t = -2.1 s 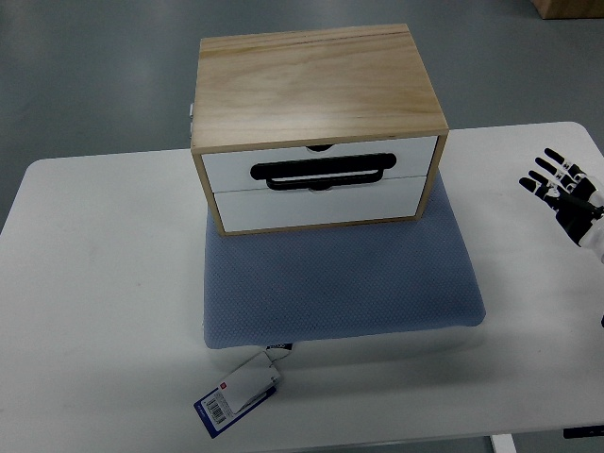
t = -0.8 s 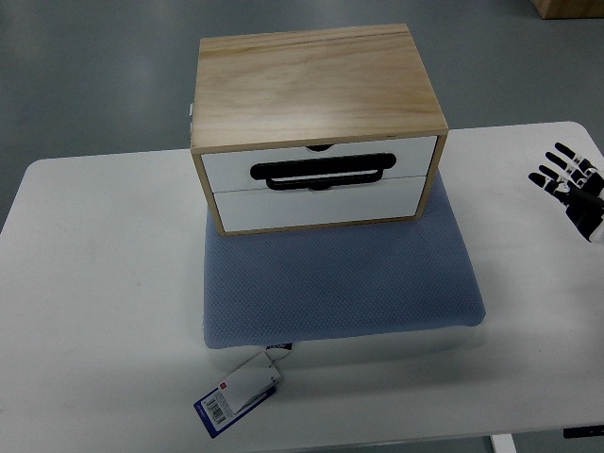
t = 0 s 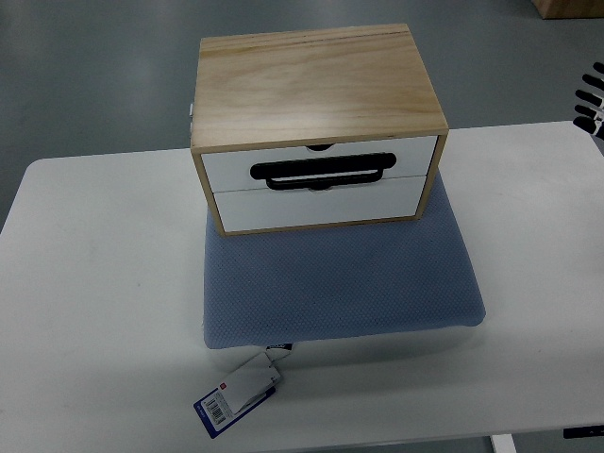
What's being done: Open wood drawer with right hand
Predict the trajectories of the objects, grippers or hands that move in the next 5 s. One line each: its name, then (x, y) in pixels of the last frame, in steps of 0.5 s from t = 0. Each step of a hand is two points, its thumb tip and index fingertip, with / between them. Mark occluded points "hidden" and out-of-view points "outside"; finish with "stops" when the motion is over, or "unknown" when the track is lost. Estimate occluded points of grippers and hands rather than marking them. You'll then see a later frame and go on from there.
black and white robot hand: (574, 122)/(594, 65) (547, 112)/(538, 15) (516, 147)/(485, 56) (481, 176)/(434, 90) (439, 196)/(387, 114) (396, 217)/(339, 139) (366, 233)/(307, 160) (352, 243)/(297, 174) (350, 225)/(304, 157) (354, 232)/(310, 165) (355, 236)/(312, 171)

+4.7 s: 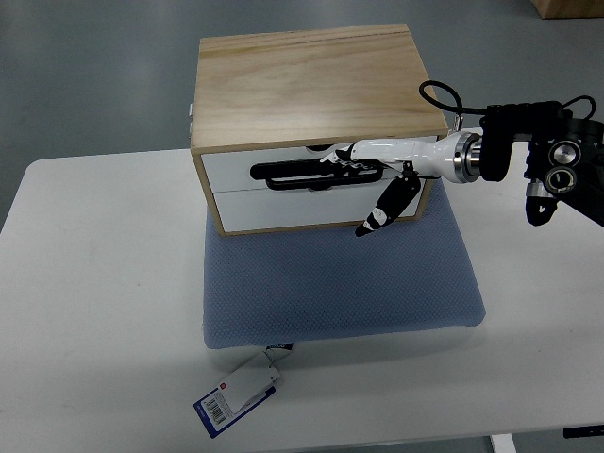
white-fronted wooden drawer with black handle: (321, 164) (321, 164) (321, 168) (322, 173) (322, 176) (323, 180) stops
black and white robot hand: (356, 234)/(313, 168) (354, 238)/(311, 173) (353, 244)/(308, 180) (352, 251)/(304, 187) (356, 259)/(305, 194) (360, 266)/(307, 200) (365, 273)/(310, 206) (368, 276)/(312, 208) (370, 277)/(315, 209) (370, 270)/(312, 204) (365, 235)/(303, 165)

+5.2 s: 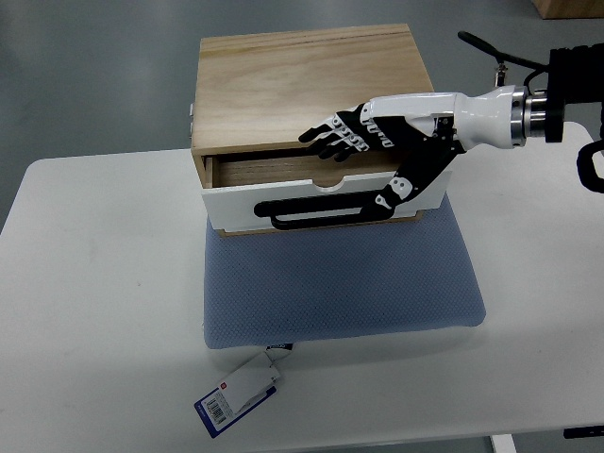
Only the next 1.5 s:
black and white robot hand: (361, 214)/(299, 140) (433, 51)/(426, 11) (511, 59)/(530, 20) (502, 125)/(509, 85)

